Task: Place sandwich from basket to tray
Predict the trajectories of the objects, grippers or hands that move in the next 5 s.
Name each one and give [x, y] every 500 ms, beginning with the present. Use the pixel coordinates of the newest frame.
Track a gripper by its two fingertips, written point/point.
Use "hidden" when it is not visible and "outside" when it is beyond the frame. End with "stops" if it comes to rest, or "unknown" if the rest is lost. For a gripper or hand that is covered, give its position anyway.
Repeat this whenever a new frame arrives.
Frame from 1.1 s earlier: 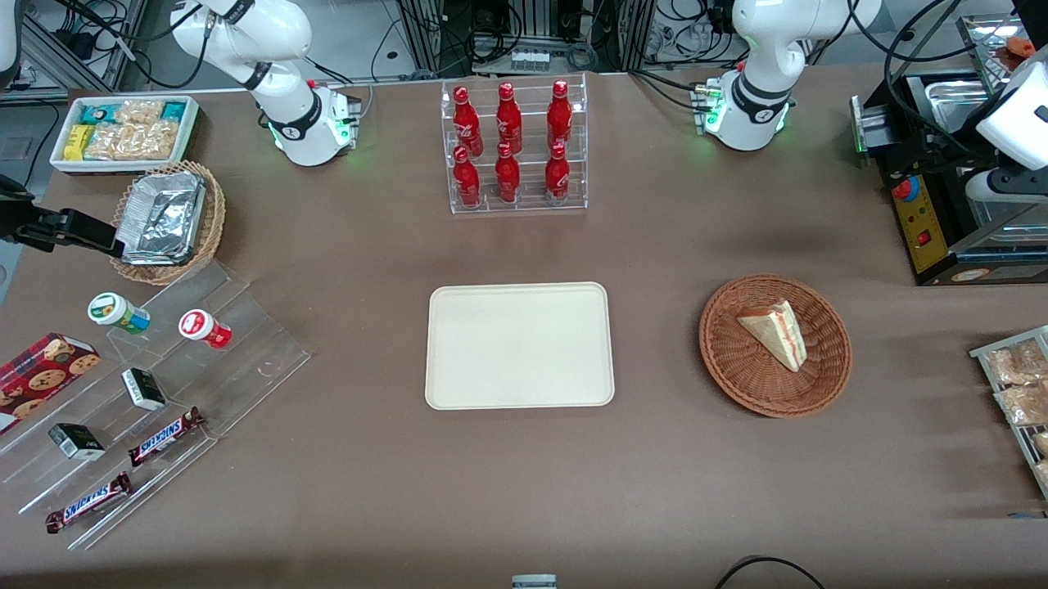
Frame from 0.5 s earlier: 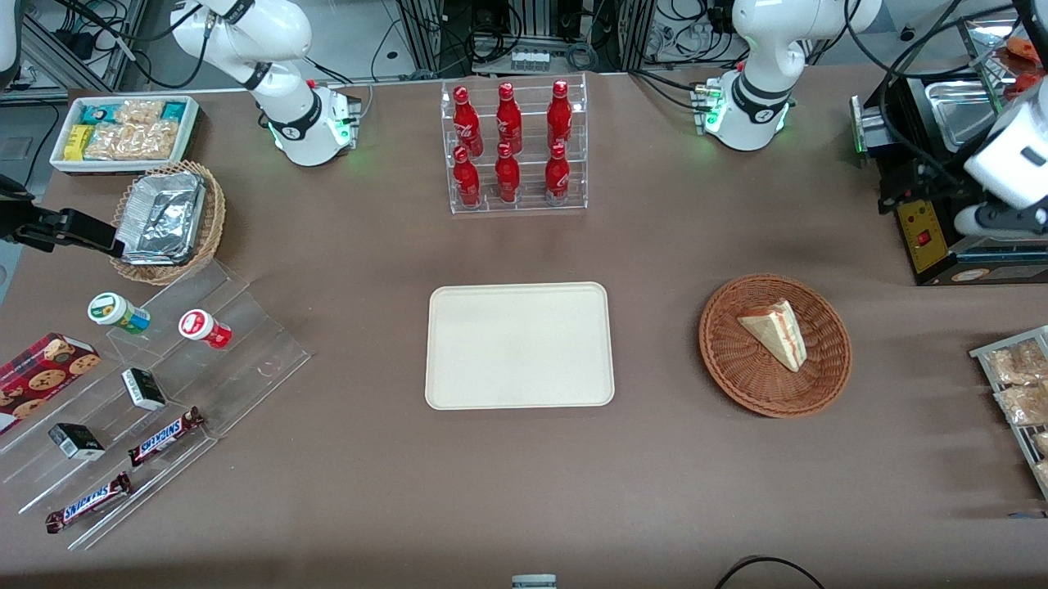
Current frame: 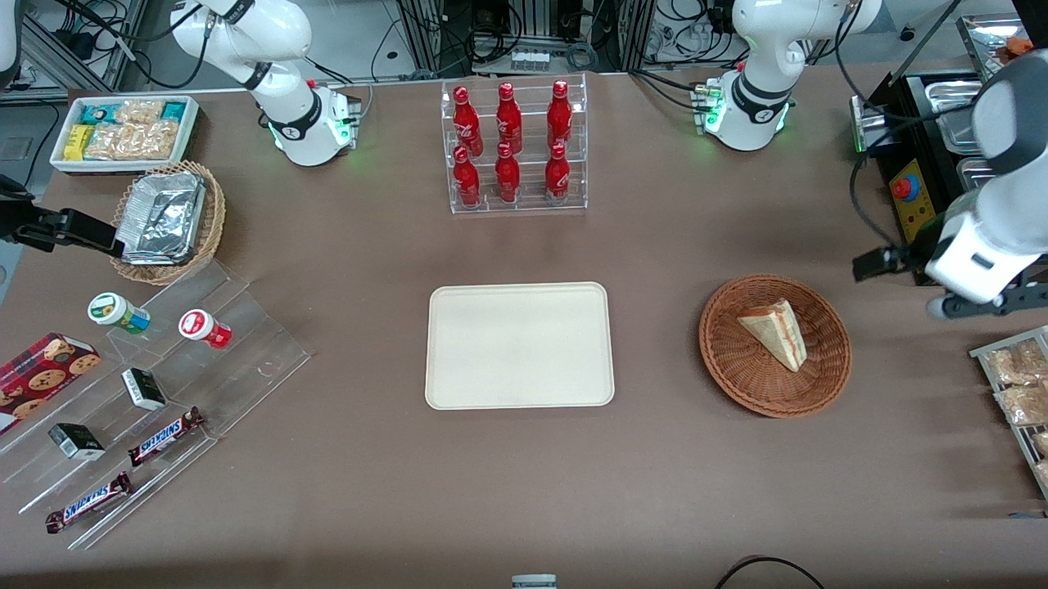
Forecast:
triangular sandwich: [776, 332] [776, 332] [776, 332] [776, 333] [776, 335] [776, 337] [733, 333] [676, 328] [581, 340] [530, 342] [517, 341]
gripper: [858, 276]/[917, 267] [823, 323]/[861, 297] [787, 334]/[816, 304] [772, 335]/[801, 306] [764, 332]/[791, 305] [770, 328]/[780, 318] [764, 316]/[770, 311] [672, 307]/[680, 305] [574, 315]/[582, 314] [526, 317]/[533, 317] [516, 321]/[524, 321]

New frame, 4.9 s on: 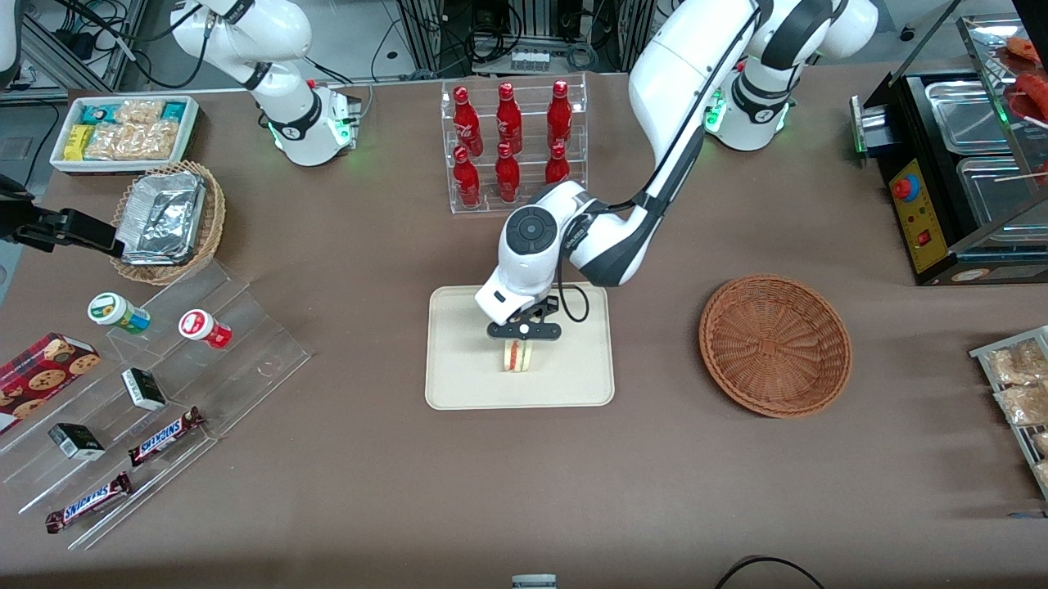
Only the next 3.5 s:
gripper: [517, 320]/[525, 320] [515, 324]/[522, 324] [498, 330]/[533, 329] [563, 323]/[616, 312] [686, 259]/[749, 247] [829, 231]/[899, 232] [911, 197]/[984, 203] [913, 195]/[985, 200]

